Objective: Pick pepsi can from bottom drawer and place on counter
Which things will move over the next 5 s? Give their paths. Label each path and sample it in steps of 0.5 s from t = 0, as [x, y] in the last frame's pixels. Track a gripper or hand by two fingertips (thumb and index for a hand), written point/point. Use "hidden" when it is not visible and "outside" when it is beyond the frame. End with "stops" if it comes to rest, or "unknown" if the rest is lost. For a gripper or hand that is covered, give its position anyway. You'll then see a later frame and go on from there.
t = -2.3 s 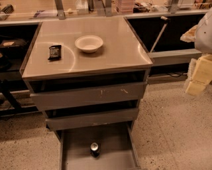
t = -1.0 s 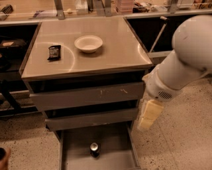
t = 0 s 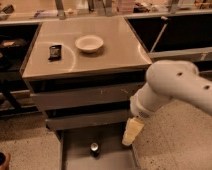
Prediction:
robot gripper: [125, 144]/[131, 99] [118, 148]/[124, 107] [111, 152]/[117, 115] [105, 156]/[110, 125] [98, 160]/[102, 136] [99, 161]/[102, 138] [97, 159]/[102, 138] [96, 156]/[100, 137] [94, 152]/[99, 136] [93, 154]/[99, 138] [93, 156]/[98, 140]
human hand: [8, 154]/[3, 162] [6, 156]/[2, 163] [3, 158]/[1, 165] [6, 160]/[3, 167] outside [6, 157]/[1, 164] outside outside outside outside outside

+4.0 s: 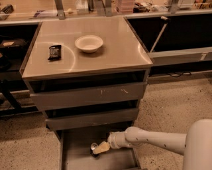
blue pepsi can: [95, 150] [95, 150] [95, 150] [95, 150] [95, 150] [95, 150] [95, 150] [94, 151] [93, 151] [96, 150] [101, 148]
robot gripper: [94, 152]/[99, 136] [93, 154]/[99, 138] [93, 156]/[98, 140] [92, 159]/[97, 142] [90, 160]/[95, 144] [87, 159]/[93, 145] [84, 156]/[91, 145] [86, 154]/[90, 147] [87, 153]/[90, 147] [91, 151]/[93, 146] [95, 148]/[99, 143]

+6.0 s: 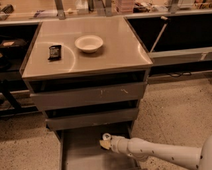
blue pepsi can: [106, 142] [112, 135] [118, 128] [123, 122] [123, 119] [127, 113] [133, 101] [137, 93] [136, 90] [138, 76] [138, 65]
robot gripper: [100, 142]/[103, 137] [106, 135]/[109, 130] [111, 128]/[116, 123] [115, 122]/[120, 117] [116, 118]/[120, 113] [119, 112]/[124, 107] [125, 101]/[130, 95] [128, 93]/[134, 86] [128, 89]/[133, 83] [128, 76]/[134, 69] [128, 66]/[133, 59]

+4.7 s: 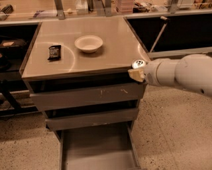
blue pepsi can: [138, 72] [138, 62] [136, 53] [133, 45] [131, 36] [126, 40] [122, 44] [122, 44] [122, 44] [120, 45] [120, 46]
robot gripper: [128, 71]/[134, 65] [128, 63]/[133, 56] [126, 54]/[131, 47] [124, 45]/[128, 38] [121, 36]/[126, 29] [117, 39]/[121, 32] [114, 42]/[117, 35] [114, 42]/[117, 35] [114, 42]/[118, 35] [111, 44]/[116, 34] [108, 45]/[115, 32]

